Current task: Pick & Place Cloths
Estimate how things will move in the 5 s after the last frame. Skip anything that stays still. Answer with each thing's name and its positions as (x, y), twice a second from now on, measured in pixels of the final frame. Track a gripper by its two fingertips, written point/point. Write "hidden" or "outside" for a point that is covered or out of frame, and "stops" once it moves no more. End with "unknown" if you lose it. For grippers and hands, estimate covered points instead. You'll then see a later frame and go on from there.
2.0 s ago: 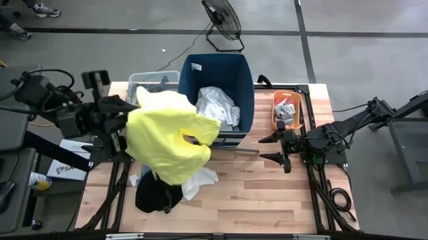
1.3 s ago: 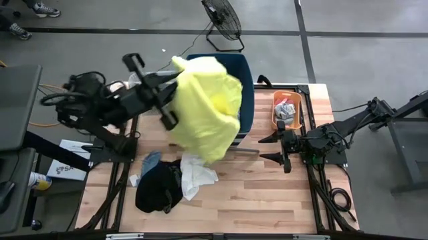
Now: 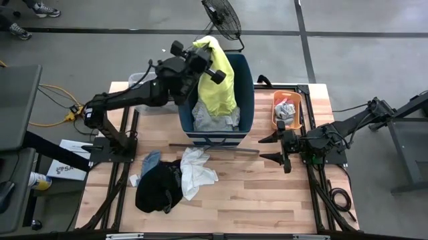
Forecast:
yellow shirt: (216, 80) (217, 87) (223, 101) (223, 105) stops
robot's left gripper: (210, 42)/(210, 42) (215, 57)/(215, 57) (216, 74)/(216, 74) (215, 88)/(215, 88) (214, 99)/(214, 99) (213, 98)/(215, 103) (211, 85)/(214, 93) (196, 97)/(199, 107) (184, 124)/(184, 135) (162, 150)/(162, 160) (155, 176)/(152, 186)

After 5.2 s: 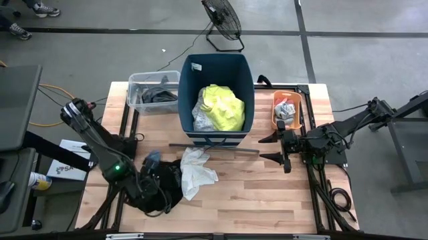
black garment: (159, 187) (159, 187) (159, 187) (159, 187) (159, 187) (160, 186) (161, 187) (162, 187) (163, 184) (167, 162) (165, 117)
robot's left gripper: (155, 180)/(150, 189) (160, 175)/(156, 185) (165, 174)/(157, 189) (167, 177)/(160, 191) (166, 176)/(162, 187) (164, 182)/(164, 182) (165, 185)/(165, 185) (162, 184)/(162, 184) (160, 179)/(160, 179) (163, 151)/(163, 151) (158, 103)/(158, 103)

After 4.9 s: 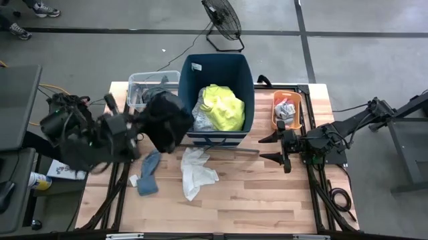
black garment: (166, 121) (161, 100) (156, 83) (154, 84) (156, 86) (157, 87) (157, 90) (157, 92) stops
robot's left gripper: (157, 113)/(157, 113) (159, 73)/(159, 73) (145, 64)/(145, 64) (146, 69)/(146, 69) (145, 68)/(145, 68) (151, 74)/(151, 74) (154, 87)/(154, 87) (153, 91)/(153, 91) (156, 97)/(156, 97) (160, 101)/(160, 101) (161, 101)/(161, 101)

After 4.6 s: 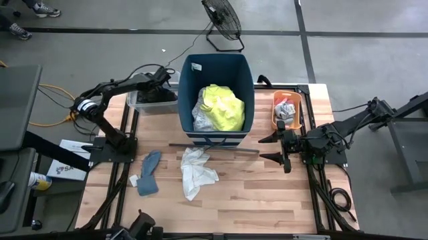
robot's left gripper: (160, 102)/(160, 102) (161, 101)/(161, 101) (161, 102)/(164, 102) (159, 92)/(166, 92) (156, 82)/(164, 83) (153, 88)/(162, 90) (160, 104)/(168, 108) (162, 125)/(169, 131) (154, 142)/(160, 149) (149, 151)/(155, 156) (149, 154)/(155, 159)

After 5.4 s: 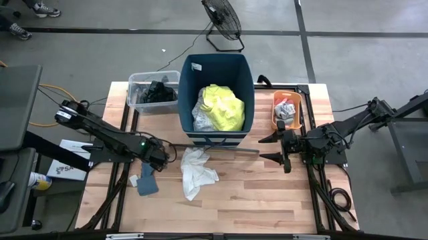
blue sock: (148, 173) (148, 174) (152, 177) (178, 174) (201, 168) (217, 157) (233, 146) (239, 142) (239, 143) (240, 142) (243, 141)
robot's left gripper: (148, 156)/(155, 161) (152, 159)/(155, 161) (164, 164)/(164, 164) (185, 168)/(185, 168) (205, 159)/(205, 160) (219, 149)/(219, 149) (234, 137)/(234, 137) (240, 131)/(240, 131) (241, 133)/(241, 133) stops
robot's right gripper: (259, 155)/(258, 143) (259, 155)/(258, 143) (259, 155)/(258, 143) (259, 155)/(258, 143) (259, 155)/(258, 143) (259, 155)/(258, 143) (261, 156)/(258, 144) (248, 153)/(248, 139) (234, 150)/(236, 136) (235, 144)/(235, 140) (238, 141)/(238, 141)

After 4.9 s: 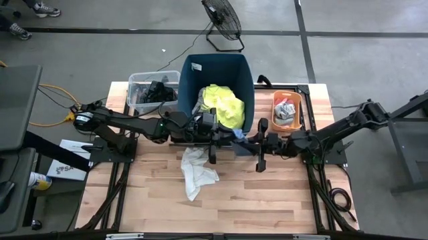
blue sock: (241, 142) (250, 138) (262, 129) (272, 119) (280, 110) (284, 108) (284, 111) (283, 113) stops
robot's left gripper: (241, 135)/(241, 135) (240, 129)/(241, 139) (239, 124)/(239, 140) (238, 123)/(238, 139) (234, 110)/(237, 127) (217, 95)/(221, 110) (210, 93)/(215, 107) (209, 94)/(213, 109) stops
robot's right gripper: (237, 142)/(237, 141) (247, 137)/(247, 137) (260, 126)/(260, 126) (277, 106)/(277, 106) (287, 99)/(287, 99) (292, 102)/(292, 102) (291, 104)/(291, 104) (286, 107)/(286, 107) (282, 110)/(285, 110) (277, 103)/(288, 106) (284, 103)/(289, 105)

